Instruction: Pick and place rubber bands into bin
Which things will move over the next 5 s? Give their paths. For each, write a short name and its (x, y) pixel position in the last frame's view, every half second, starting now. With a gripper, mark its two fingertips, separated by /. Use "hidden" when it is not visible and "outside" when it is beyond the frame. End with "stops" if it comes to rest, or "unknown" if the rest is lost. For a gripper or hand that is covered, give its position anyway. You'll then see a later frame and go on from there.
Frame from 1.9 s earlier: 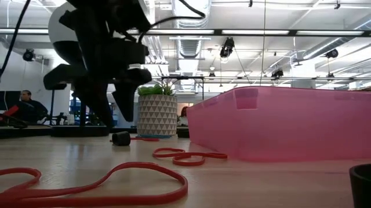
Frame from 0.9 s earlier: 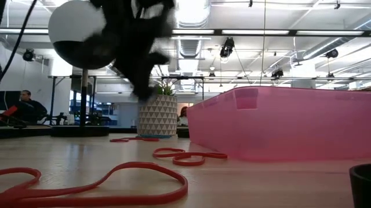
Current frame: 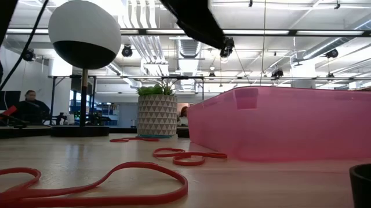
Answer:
red rubber band: (134, 139) (134, 139) (134, 139) (134, 139) (134, 139) (134, 139) (147, 110) (165, 67) hidden hidden hidden
robot's left gripper: (225, 49)/(225, 43) (185, 17)/outside (108, 96)/(102, 93) (151, 106)/(144, 107) (148, 136)/(142, 139) (141, 145)/(137, 146) (134, 140)/(134, 140) outside (245, 23)/(245, 23) (237, 85)/(239, 80) (202, 27)/(199, 11)

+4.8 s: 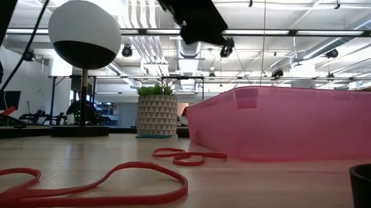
robot's left gripper: (226, 44)/(226, 31) (175, 17)/outside (122, 58)/(113, 46) (106, 62)/(96, 52) (115, 64)/(107, 57) (114, 73)/(106, 65) (171, 80)/(170, 74) (190, 115)/(190, 116) (186, 136)/(186, 139) (190, 110)/(190, 110) (214, 28)/(214, 28)
robot's right gripper: outside outside outside outside outside (266, 32)/(270, 39) outside/(323, 16) (329, 15)/(329, 27) (333, 31)/(333, 38) (331, 31)/(331, 39) (326, 32)/(326, 39)

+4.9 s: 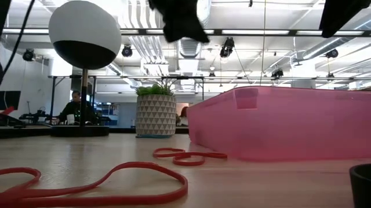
robot's left gripper: (207, 44)/(207, 44) (189, 35)/(189, 35) (194, 25)/(194, 25) (194, 25)/(194, 25) (193, 26)/(193, 26) (193, 27)/(193, 27) (165, 52)/(165, 51) (114, 63)/(105, 58) outside (26, 159)/outside (24, 178)/outside
robot's right gripper: (323, 32)/(325, 39) outside outside outside outside outside (296, 48)/(296, 49) (302, 47)/(290, 59) outside outside outside

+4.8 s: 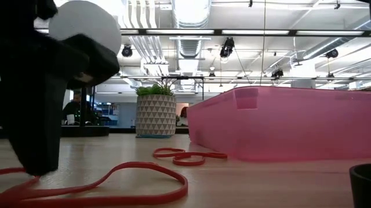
red rubber band: (90, 186) (91, 187) (121, 158) (223, 41) hidden hidden hidden hidden hidden hidden hidden
red rubber band: (189, 156) (189, 156) (190, 154) (190, 148) (187, 152) (187, 152) (187, 152) (187, 152) (187, 152) (195, 121) (217, 43)
robot's left gripper: (38, 174)/outside outside (125, 194)/(124, 195) (217, 13)/(217, 13) (244, 43)/(244, 43) (234, 32)/(237, 24) (189, 90)/(177, 86) (184, 128)/(176, 128) (189, 154)/(181, 157) (160, 168)/(160, 168) outside

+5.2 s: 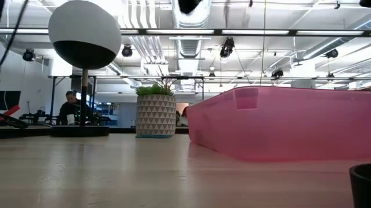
robot's left gripper: outside (279, 36)/(292, 19) outside outside outside outside (155, 62)/(149, 64) (170, 91)/(170, 92) (169, 88)/(170, 91) (164, 115)/(164, 116) (164, 122)/(161, 122)
robot's right gripper: outside outside outside outside outside (265, 28)/(267, 32) (247, 25)/(252, 33) (257, 41)/(262, 44) (256, 47)/(262, 49) (258, 50)/(264, 52) (261, 56)/(266, 58)

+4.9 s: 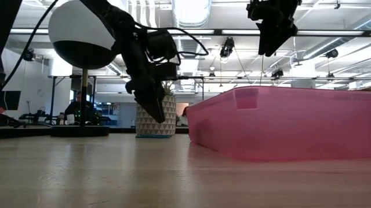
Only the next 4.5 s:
blue rubber band: (154, 136) (154, 136) (154, 136) (161, 126) (192, 84) (215, 79) hidden hidden hidden hidden
robot's left gripper: (163, 121)/(161, 121) (161, 136)/(158, 139) (160, 139)/(159, 139) (161, 137)/(161, 137) (193, 58)/(193, 58) (222, 33)/(222, 33) (249, 14)/(249, 14) (232, 55)/(233, 45) (163, 95)/(164, 95) (160, 123)/(160, 124)
robot's right gripper: (261, 56)/(266, 58) (261, 56)/(267, 58) (261, 56)/(266, 58) (260, 56)/(266, 58) (261, 56)/(266, 58) (263, 56)/(268, 57) (278, 58)/(281, 58) (279, 55)/(281, 55) (282, 48)/(284, 49) (282, 47)/(285, 47)

